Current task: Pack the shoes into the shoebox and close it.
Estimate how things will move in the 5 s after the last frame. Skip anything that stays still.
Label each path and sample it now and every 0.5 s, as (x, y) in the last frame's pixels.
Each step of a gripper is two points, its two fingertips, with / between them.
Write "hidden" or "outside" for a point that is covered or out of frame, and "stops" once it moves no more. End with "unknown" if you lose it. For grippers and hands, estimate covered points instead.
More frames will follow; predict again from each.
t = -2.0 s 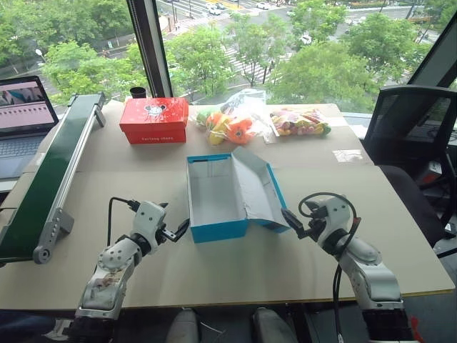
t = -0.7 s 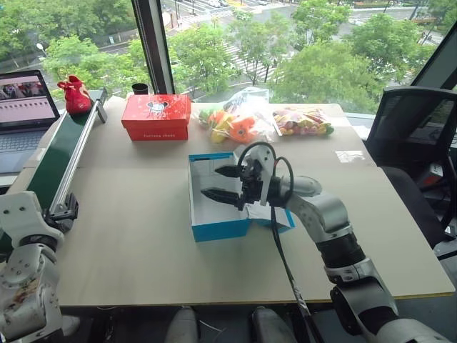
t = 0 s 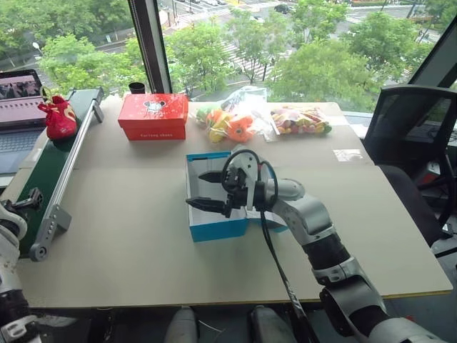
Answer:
red shoe with yellow laces: (61, 119) (46, 141) (32, 164) (53, 160) (81, 146) (153, 109) (199, 112) (217, 116) (220, 114) (212, 121) (225, 172)
left gripper: (0, 189)/(36, 189) (1, 182)/(35, 181) (1, 175)/(34, 174) (29, 162)/(56, 163) (65, 146)/(83, 150) (140, 112)/(152, 114) (185, 115)/(197, 116) (203, 119)/(214, 122) (208, 118)/(219, 120) (176, 146)/(198, 148) (186, 176)/(208, 191)
right gripper: (199, 177)/(186, 201) (204, 174)/(190, 198) (209, 171)/(194, 195) (213, 167)/(197, 188) (217, 162)/(200, 179) (231, 123)/(219, 129) (235, 101)/(229, 103) (229, 111)/(221, 115) (231, 116)/(224, 120) (226, 124)/(220, 127) (228, 167)/(230, 173)

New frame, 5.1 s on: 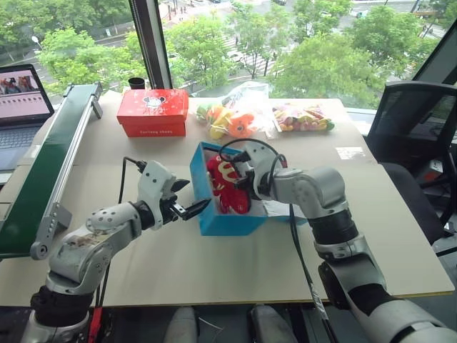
red shoe with yellow laces: hidden hidden hidden hidden (64, 87) (67, 106) (59, 124) (46, 148) (44, 161) (75, 148) (165, 104)
left gripper: (190, 182)/(211, 199) (191, 183)/(213, 201) (177, 183)/(200, 199) (94, 185)/(130, 190) (11, 183)/(74, 181) (6, 178)/(73, 176) (1, 173)/(53, 170) (3, 175)/(49, 173) (18, 171)/(56, 172) (61, 155)/(81, 157) (153, 113)/(165, 116)
right gripper: (229, 177)/(233, 184) (235, 176)/(239, 188) (232, 153)/(230, 177) (222, 134)/(202, 146) (204, 153)/(189, 173) (201, 163)/(185, 186) (205, 165)/(189, 189) (207, 166)/(191, 190) (205, 164)/(189, 187) (209, 142)/(195, 161) (235, 87)/(229, 88)

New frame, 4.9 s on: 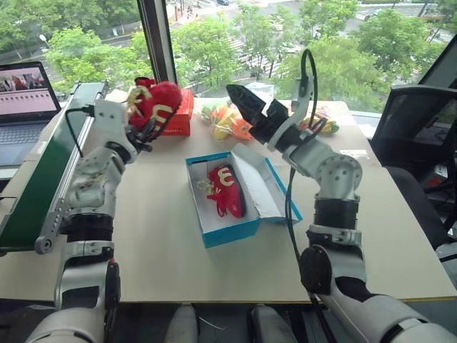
red shoe with yellow laces: (154, 108) (211, 90) (222, 99) (225, 102) (222, 103) (219, 103) (209, 170) (207, 198) (210, 207) (211, 205) (213, 204)
left gripper: (143, 116)/(155, 119) (193, 102)/(207, 104) (206, 109)/(220, 111) (201, 116)/(217, 123) (183, 125)/(203, 138) (164, 134)/(189, 154) (155, 159)/(179, 177) (156, 178)/(177, 201) (164, 183)/(182, 209) (173, 185)/(188, 213) (181, 190)/(186, 222)
right gripper: (233, 86)/(227, 86) (243, 93)/(237, 94) (244, 87)/(238, 89) (240, 90)/(233, 92) (237, 96)/(231, 99) (235, 101)/(228, 105) (222, 160)/(217, 165) (218, 185)/(214, 191) (227, 188)/(224, 195) (238, 175)/(234, 179) (276, 215)/(272, 218)

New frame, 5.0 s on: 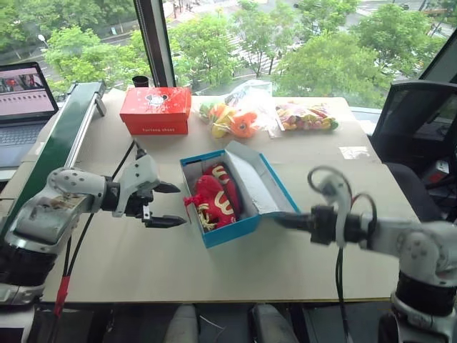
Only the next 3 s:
blue shoebox with hinged lid: (232, 195) (231, 191) (231, 187) (220, 193) (213, 198) (217, 198) (221, 197)
left gripper: (181, 190)/(186, 222) (178, 160)/(188, 189) (175, 168)/(185, 197) (164, 188)/(175, 219) (156, 202)/(170, 232) (160, 204)/(176, 230) (164, 205)/(183, 227)
right gripper: (276, 215)/(272, 218) (272, 212)/(268, 213) (263, 188)/(258, 190) (225, 187)/(221, 191) (210, 187)/(205, 192) (252, 185)/(242, 197) (295, 183)/(278, 202)

